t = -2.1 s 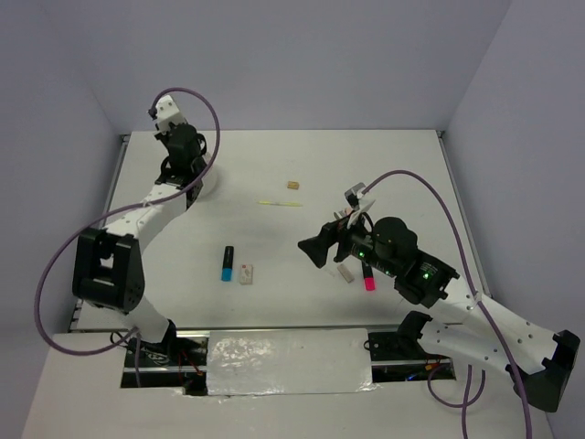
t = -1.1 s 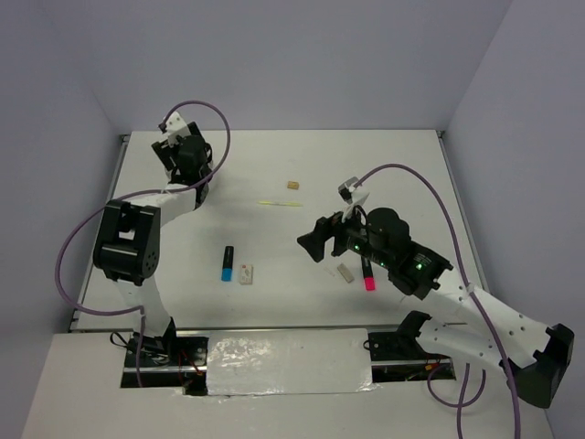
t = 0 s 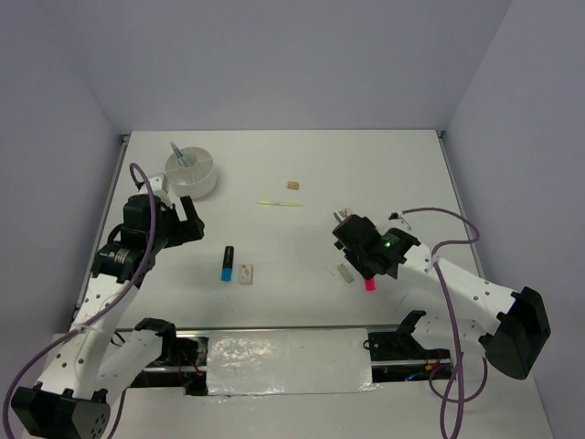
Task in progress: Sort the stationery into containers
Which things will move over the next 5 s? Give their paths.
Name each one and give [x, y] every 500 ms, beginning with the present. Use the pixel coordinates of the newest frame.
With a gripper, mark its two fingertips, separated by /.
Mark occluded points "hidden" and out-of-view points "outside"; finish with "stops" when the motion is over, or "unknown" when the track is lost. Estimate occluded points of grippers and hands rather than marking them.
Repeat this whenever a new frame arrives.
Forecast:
robot's right gripper: [343, 245]/[360, 264] [333, 262]/[339, 271] [333, 268]/[338, 278] [328, 261]/[333, 271] [327, 260]/[332, 270] [331, 231]/[340, 244] [324, 257]/[337, 252] [323, 275]/[333, 269] [322, 275]/[332, 269] [321, 275]/[330, 269] [322, 272]/[323, 271]

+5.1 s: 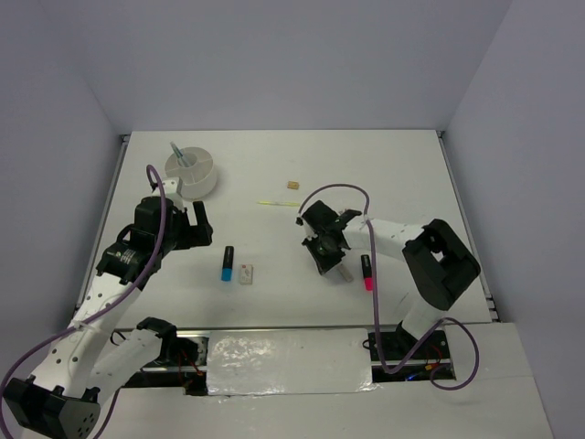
clear pen cap: [330, 272] [309, 263] [293, 255] [311, 248] [325, 251] [337, 252] [336, 239] [335, 227] [330, 225] [322, 227] [321, 227]
robot's left gripper: [179, 231]/[211, 229] [218, 234]/[240, 238] [228, 224]/[236, 255] [298, 239]/[305, 287] [313, 237]/[324, 282] [306, 234]/[322, 272] [306, 225]/[312, 236] [325, 226]/[324, 239] [324, 228]/[321, 241] [321, 227]/[319, 238] [320, 228]/[319, 236]
robot's right gripper: [321, 272]/[323, 271] [286, 259]/[287, 258] [290, 245]/[290, 244] [309, 241]/[310, 240] [320, 265]/[321, 264] [345, 234]/[345, 233] [354, 211]/[354, 209] [339, 213]/[339, 211] [325, 217]/[325, 215] stops

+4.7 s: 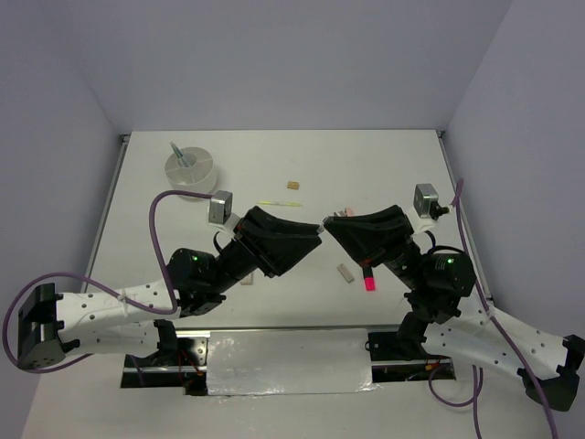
clear pen cap: [321, 228] [320, 227] [320, 226] [318, 223] [317, 218] [310, 223] [304, 229] [299, 229] [295, 228] stops
robot's left gripper: [321, 227]/[319, 237] [320, 227]/[319, 235] [319, 227]/[319, 228] [316, 224]/[316, 224] [316, 223]/[316, 223] [305, 225]/[305, 225] [299, 233]/[299, 233] [295, 230]/[295, 230] [291, 230]/[291, 230] stops
robot's right gripper: [324, 219]/[324, 217] [322, 219]/[322, 217] [320, 219]/[320, 218] [319, 227]/[318, 216] [314, 229]/[316, 215] [313, 213]/[318, 209] [306, 201]/[306, 201] [292, 212]/[292, 212] [293, 210]/[293, 210] [290, 211]/[290, 211] [288, 211]/[288, 211]

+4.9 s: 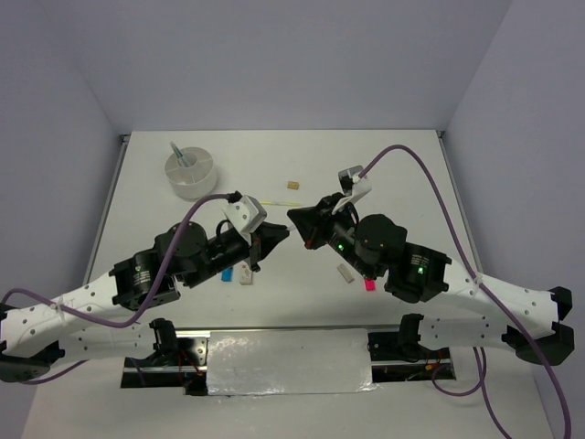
clear pen cap: [292, 228] [290, 228] [289, 228] [291, 230] [295, 235] [277, 241] [231, 222] [224, 227] [230, 228] [236, 232] [241, 247]
thin yellow pen: [280, 203] [280, 203] [280, 203] [280, 203] [280, 203] [280, 203] [280, 203] [280, 203] [279, 207] [280, 219] hidden
robot's left gripper: [288, 230]/[288, 230] [287, 229]/[287, 229] [287, 229]/[287, 229] [286, 229]/[286, 229] [290, 233]/[290, 233] [275, 244]/[275, 244] [214, 211]/[214, 211] [220, 231]/[220, 231] [226, 229]/[226, 229] [230, 231]/[230, 231] [237, 246]/[237, 246]
robot's right gripper: [289, 211]/[289, 211] [287, 211]/[287, 211] [286, 211]/[286, 211] [285, 212]/[285, 212] [284, 211]/[288, 210] [311, 157]/[333, 156] [278, 204]/[292, 191] [274, 208]/[280, 194] [276, 212]/[279, 203] [275, 216]/[275, 216] [297, 223]/[297, 223]

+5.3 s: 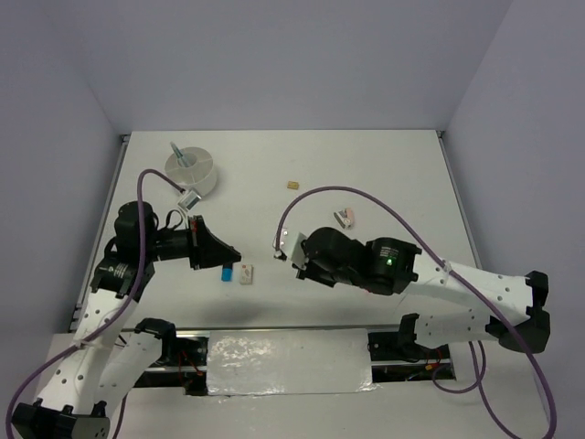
robot's left gripper: [240, 256]/[240, 256] [242, 264]/[242, 264] [246, 268]/[246, 268] [247, 267]/[247, 267] stops
robot's right gripper: [311, 265]/[311, 265] [304, 274]/[304, 274] [297, 272]/[297, 272] [288, 274]/[288, 274] [293, 274]/[293, 274] [293, 273]/[293, 273] [292, 272]/[292, 272] [293, 268]/[293, 268] stops

